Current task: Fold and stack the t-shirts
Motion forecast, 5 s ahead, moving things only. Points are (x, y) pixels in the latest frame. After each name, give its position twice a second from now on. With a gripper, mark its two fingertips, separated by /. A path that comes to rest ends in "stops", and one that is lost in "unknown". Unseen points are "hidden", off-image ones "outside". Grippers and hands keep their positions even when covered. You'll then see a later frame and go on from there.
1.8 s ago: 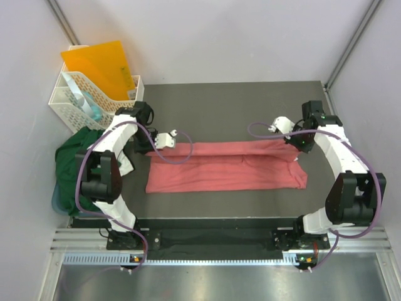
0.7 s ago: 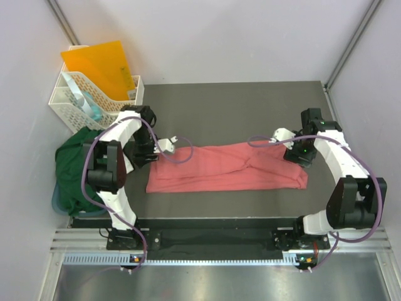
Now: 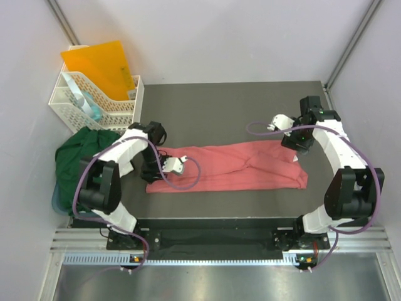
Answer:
robot's left gripper: (155, 174)/(151, 183) (160, 166)/(158, 176) (162, 169)/(159, 178) (161, 173)/(159, 180) (162, 176)/(162, 178) (162, 177)/(162, 177) (162, 176)/(162, 176) (162, 176)/(162, 176) (162, 168)/(162, 168) (158, 152)/(158, 152) (155, 126)/(155, 126)
robot's right gripper: (300, 152)/(305, 138) (298, 158)/(303, 145) (298, 157)/(302, 145) (297, 158)/(302, 145) (297, 155)/(302, 144) (293, 161)/(297, 150) (297, 169)/(301, 159) (297, 169)/(297, 168) (300, 161)/(300, 161) (303, 149)/(303, 148) (303, 127)/(303, 127)

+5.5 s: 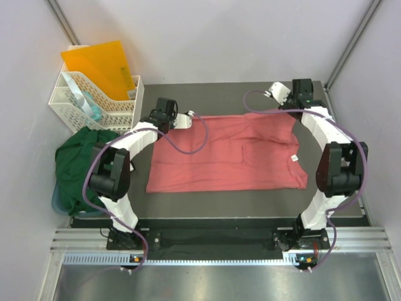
pink t-shirt: (226, 154) (226, 153) (226, 156) (226, 163) stops
robot's left gripper: (155, 118)/(155, 118) (154, 114)/(154, 114) (150, 126)/(150, 126) (150, 139)/(150, 139) (151, 147)/(151, 147) (151, 154)/(151, 154) (151, 159)/(151, 159) (151, 163)/(151, 163) (153, 166)/(153, 166) (153, 169)/(153, 169) (153, 170)/(153, 170)
robot's right gripper: (297, 110)/(297, 110) (299, 103)/(299, 103) (294, 123)/(294, 123) (297, 140)/(297, 140) (301, 139)/(301, 139) (296, 157)/(296, 157) (298, 161)/(298, 161) (298, 164)/(298, 163) (297, 169)/(297, 169) (294, 175)/(294, 175) (290, 178)/(290, 178)

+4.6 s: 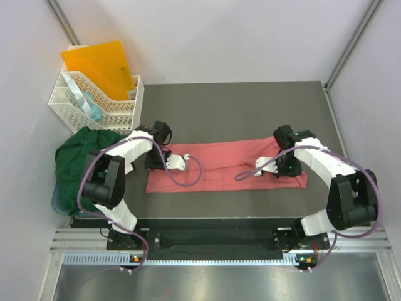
robot's left gripper: (153, 170)/(153, 170) (153, 170)/(153, 170) (153, 170)/(153, 170) (153, 164)/(149, 180) (155, 137)/(153, 155) (157, 144)/(158, 153) stops
robot's right gripper: (293, 176)/(293, 176) (289, 180)/(289, 180) (284, 183)/(284, 183) (287, 190)/(282, 176) (278, 165)/(279, 152) (267, 165)/(268, 159) (257, 161)/(258, 157) (255, 157)/(255, 157) (260, 160)/(260, 160) (251, 171)/(251, 171) (249, 176)/(247, 168)

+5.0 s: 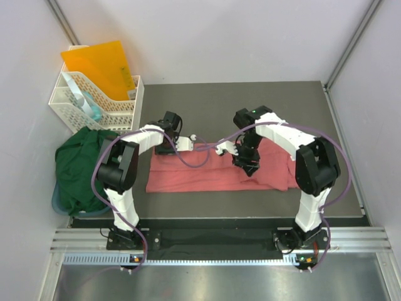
pink t-shirt: (228, 166) (228, 166) (228, 166) (228, 165) (228, 158) (230, 148) (231, 138) stops
robot's left gripper: (160, 143)/(160, 153) (160, 145)/(160, 151) (160, 141)/(160, 152) (157, 139)/(157, 151) (151, 130)/(155, 148) (138, 129)/(145, 147) (142, 126)/(149, 145) (144, 129)/(151, 147) (121, 96)/(139, 108) (110, 83)/(131, 94) (110, 86)/(132, 97)
robot's right gripper: (249, 176)/(247, 168) (270, 159)/(270, 159) (280, 149)/(280, 149) (280, 150)/(280, 150) (280, 145)/(280, 145) (274, 122)/(274, 122) (267, 104)/(268, 103) (265, 110)/(272, 97) (243, 157)/(240, 140) (217, 185)/(211, 170) (205, 179)/(201, 171)

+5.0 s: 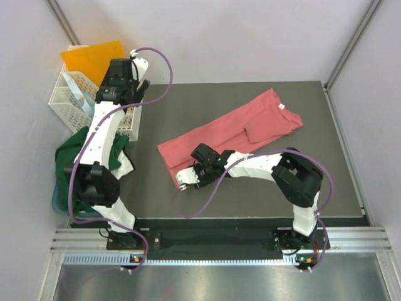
pink t-shirt: (232, 135) (233, 139) (236, 147) (239, 157) (239, 157) (239, 157) (239, 157) (239, 156) (236, 153) (225, 152) (215, 150)
robot's left gripper: (110, 86)/(132, 97) (108, 80)/(130, 91) (117, 76)/(138, 89) (154, 95)/(169, 111) (203, 103)/(215, 112) (227, 115)/(235, 117) (231, 125)/(238, 129) (233, 128)/(233, 128) (227, 123)/(227, 123) (208, 121)/(208, 121) (193, 127)/(193, 127)
robot's right gripper: (205, 179)/(201, 171) (204, 177)/(204, 177) (229, 195)/(229, 194) (253, 214)/(246, 197) (271, 150)/(283, 129) (288, 137)/(306, 119) (285, 133)/(302, 116) (281, 130)/(298, 113) (279, 130)/(295, 114) (278, 131)/(294, 115) (277, 132)/(292, 116)

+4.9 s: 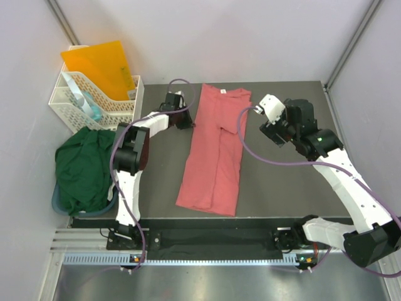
robot's left gripper: (194, 126)/(194, 126) (185, 122)/(199, 115) (153, 119)/(171, 119) (120, 99)/(141, 111) (137, 146)/(148, 166) (164, 165)/(165, 186) (183, 181)/(176, 199) (159, 152)/(168, 170) (138, 150)/(155, 163) (124, 147)/(143, 155) (125, 148)/(145, 154)
robot's right gripper: (277, 132)/(292, 116) (272, 135)/(288, 117) (242, 177)/(243, 154) (218, 196)/(215, 176) (232, 205)/(229, 183) (240, 204)/(231, 183) (239, 212)/(228, 194) (215, 208)/(209, 186) (206, 214)/(201, 192) (205, 217)/(200, 195) (208, 216)/(203, 198)

